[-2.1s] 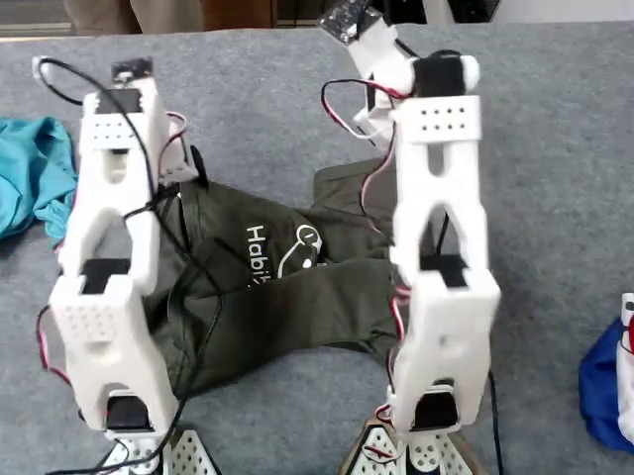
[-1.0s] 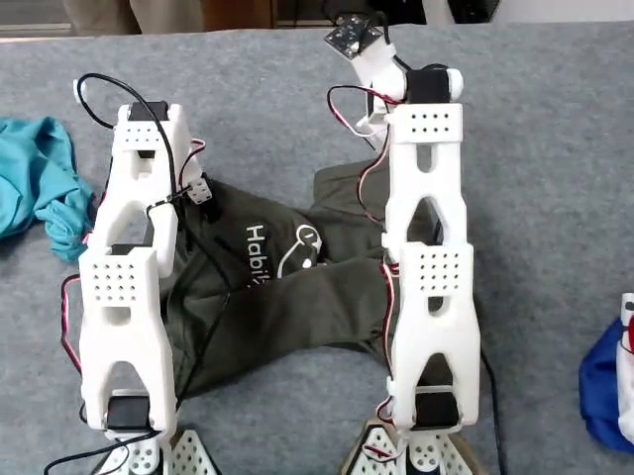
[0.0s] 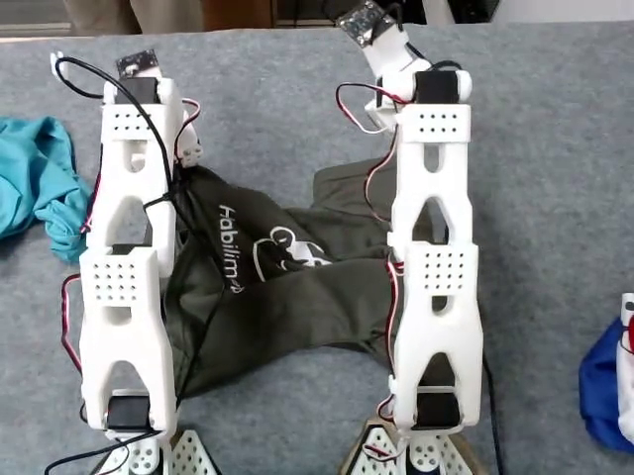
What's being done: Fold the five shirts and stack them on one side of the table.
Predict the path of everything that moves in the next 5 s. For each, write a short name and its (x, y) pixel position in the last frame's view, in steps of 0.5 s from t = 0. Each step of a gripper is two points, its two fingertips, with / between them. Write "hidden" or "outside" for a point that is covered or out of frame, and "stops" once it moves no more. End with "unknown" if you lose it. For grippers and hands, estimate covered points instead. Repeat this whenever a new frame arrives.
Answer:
dark olive T-shirt: (305, 270) (305, 270) (305, 270) (305, 270) (305, 270) (305, 270) (307, 269) (307, 269) (307, 269) (309, 264) (314, 252)
left gripper: (173, 176)/(165, 177) (173, 175)/(165, 176) (173, 175)/(165, 176) (173, 175)/(165, 176) (173, 175)/(165, 176) (173, 175)/(165, 176) (173, 175)/(165, 176) (173, 175)/(165, 176) (173, 176)/(165, 177) (167, 163)/(159, 164) (168, 151)/(159, 153)
right gripper: (400, 153)/(426, 144) (402, 176)/(428, 168) (406, 186)/(433, 177) (406, 186)/(433, 177) (407, 194)/(430, 184) (409, 196)/(430, 186) (416, 178)/(441, 169) (412, 193)/(436, 183) (415, 199)/(425, 193) (435, 173)/(443, 168) (462, 139)/(471, 134)

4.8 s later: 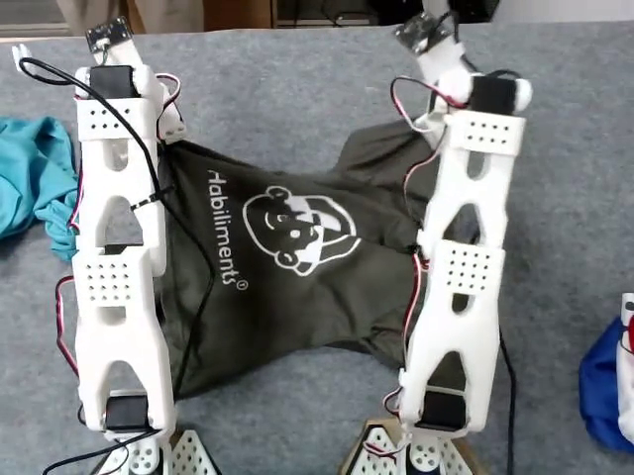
dark olive T-shirt: (311, 259) (320, 241) (322, 253) (320, 265) (318, 265) (317, 265) (317, 265) (317, 265) (315, 262) (323, 206) (332, 150)
left gripper: (162, 152)/(155, 154) (176, 150)/(166, 152) (197, 214)/(171, 217) (203, 253)/(164, 248) (209, 228)/(169, 229) (213, 217)/(175, 220) (213, 227)/(182, 225) (214, 235)/(189, 232) (192, 200)/(182, 200) (145, 141)/(135, 142) (97, 81)/(87, 85)
right gripper: (451, 152)/(459, 147) (479, 118)/(488, 113) (469, 139)/(478, 133) (439, 170)/(447, 165) (437, 177)/(444, 173) (435, 182)/(443, 177) (435, 182)/(443, 177) (435, 182)/(443, 177) (435, 182)/(443, 177) (497, 128)/(507, 123) (560, 74)/(572, 69)

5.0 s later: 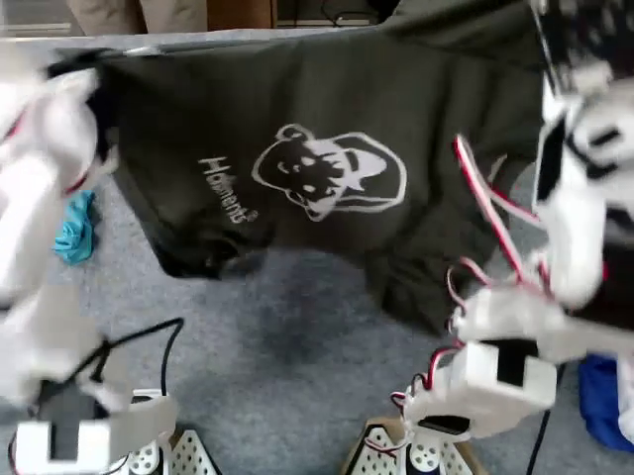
dark olive T-shirt: (332, 150) (321, 259) (298, 257) (283, 217) (286, 227) (289, 264) (289, 272) (289, 273) stops
left gripper: (97, 81)/(87, 85) (30, 225)/(25, 231) (44, 211)/(38, 216) (104, 149)/(96, 152) (117, 169)/(108, 171) (133, 222)/(124, 222) (140, 248)/(132, 248) (145, 262)/(136, 261) (147, 266)/(138, 265) (151, 273)/(140, 271) (165, 300)/(145, 297)
right gripper: (560, 74)/(572, 69) (602, 197)/(613, 192) (537, 157)/(548, 153) (446, 70)/(456, 66) (446, 88)/(455, 83) (436, 155)/(442, 148) (427, 235)/(432, 227) (419, 308)/(425, 301) (426, 341)/(432, 334) (430, 361)/(438, 354) (432, 360)/(447, 347)

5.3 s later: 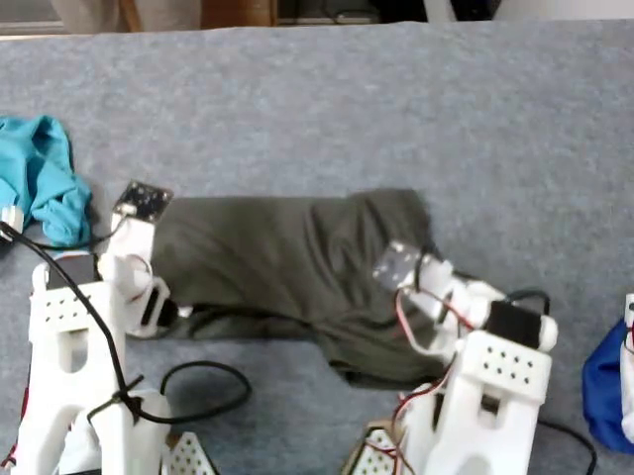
left gripper: (174, 317)/(149, 312) (142, 242)/(114, 244) (197, 239)/(170, 242) (190, 250)/(165, 252) (181, 259)/(158, 261) (165, 260)/(143, 262) (171, 222)/(146, 222) (172, 201)/(147, 201) (159, 259)/(134, 260) (142, 299)/(118, 301) (122, 327)/(99, 331)
right gripper: (434, 359)/(453, 343) (445, 313)/(466, 294) (402, 209)/(424, 195) (410, 216)/(432, 203) (420, 216)/(441, 204) (433, 190)/(455, 178) (446, 183)/(468, 170) (453, 194)/(476, 178) (429, 267)/(452, 249) (416, 318)/(430, 296) (412, 368)/(416, 341)

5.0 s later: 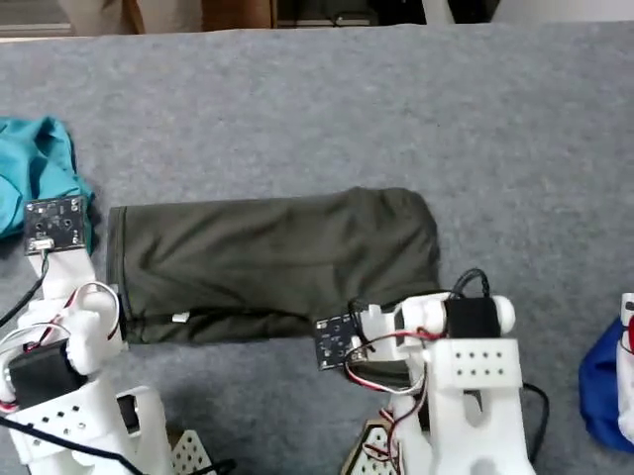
dark olive T-shirt: (285, 276) (285, 276) (285, 276) (285, 276) (281, 271) (273, 263) (268, 259) stops
left gripper: (122, 327)/(99, 331) (122, 328)/(99, 332) (122, 328)/(99, 332) (122, 328)/(99, 332) (122, 330)/(99, 332) (122, 330)/(99, 332) (122, 330)/(99, 332) (122, 330)/(99, 333) (123, 331)/(100, 334) (132, 307)/(100, 311) (148, 267)/(101, 271)
right gripper: (412, 368)/(416, 341) (401, 368)/(401, 343) (391, 372)/(389, 348) (394, 359)/(393, 350) (401, 331)/(400, 322) (401, 284)/(400, 275) (392, 241)/(390, 232) (394, 248)/(394, 230) (399, 267)/(401, 239) (413, 276)/(421, 246) (434, 278)/(450, 251)

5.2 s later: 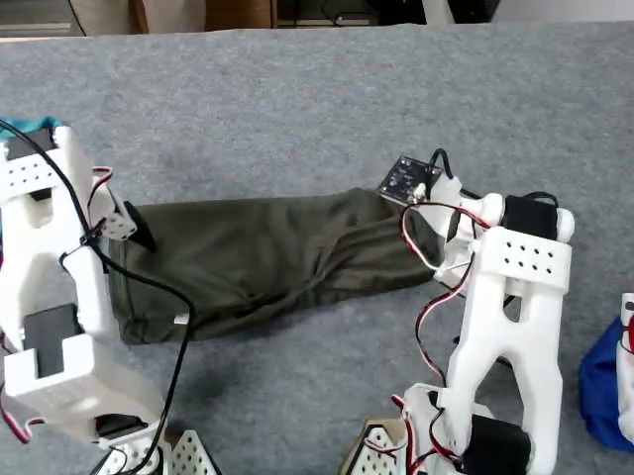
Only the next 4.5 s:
dark olive T-shirt: (267, 258) (268, 258) (269, 259) (261, 257) (246, 254) (277, 252) (309, 250) (321, 248) (328, 246) (330, 246)
left gripper: (155, 250)/(101, 255) (156, 272)/(107, 284) (164, 287)/(122, 301) (143, 273)/(114, 283) (110, 245)/(97, 249) (191, 226)/(181, 227) (287, 223)/(279, 222) (339, 231)/(330, 229) (368, 234)/(359, 232) (382, 245)/(373, 243)
right gripper: (442, 279)/(462, 253) (442, 279)/(462, 253) (442, 280)/(462, 254) (447, 284)/(467, 259) (455, 292)/(475, 266) (489, 325)/(512, 303) (532, 357)/(556, 338) (545, 362)/(569, 342) stops

